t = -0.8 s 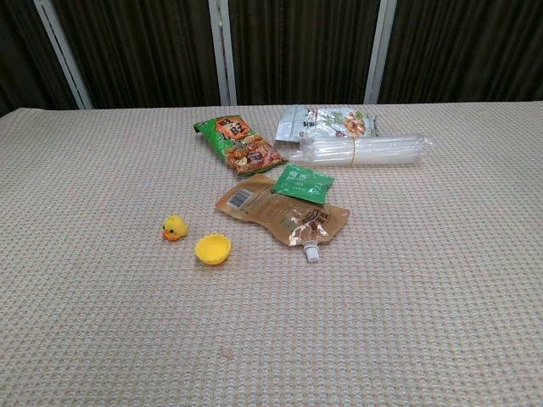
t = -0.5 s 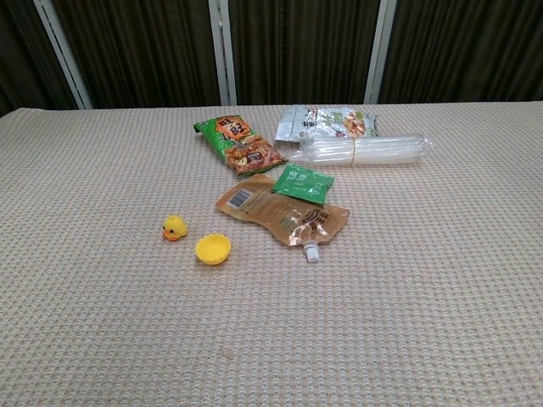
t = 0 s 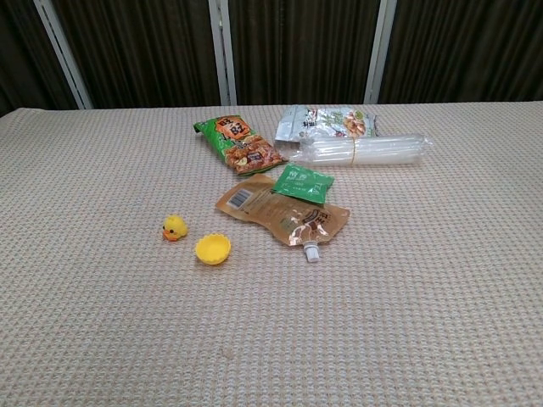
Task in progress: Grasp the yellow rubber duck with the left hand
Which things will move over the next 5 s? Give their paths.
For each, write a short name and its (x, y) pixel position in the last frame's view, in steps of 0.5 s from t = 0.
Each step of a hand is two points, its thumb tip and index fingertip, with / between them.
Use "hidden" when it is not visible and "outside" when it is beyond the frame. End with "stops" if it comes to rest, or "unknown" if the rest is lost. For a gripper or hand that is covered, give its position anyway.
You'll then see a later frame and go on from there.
yellow rubber duck: (175, 228) (175, 228) (175, 228) (175, 228) (175, 228) (175, 228) (176, 226) (184, 222) (194, 230) (201, 239) (208, 243)
left robot hand: outside outside (59, 206)/(89, 136) (118, 221)/(133, 174) (150, 236)/(163, 192) (166, 244)/(180, 202) (169, 236)/(175, 213) (180, 235)/(186, 210) (189, 243)/(198, 218) (196, 251)/(205, 227) (201, 253)/(212, 225)

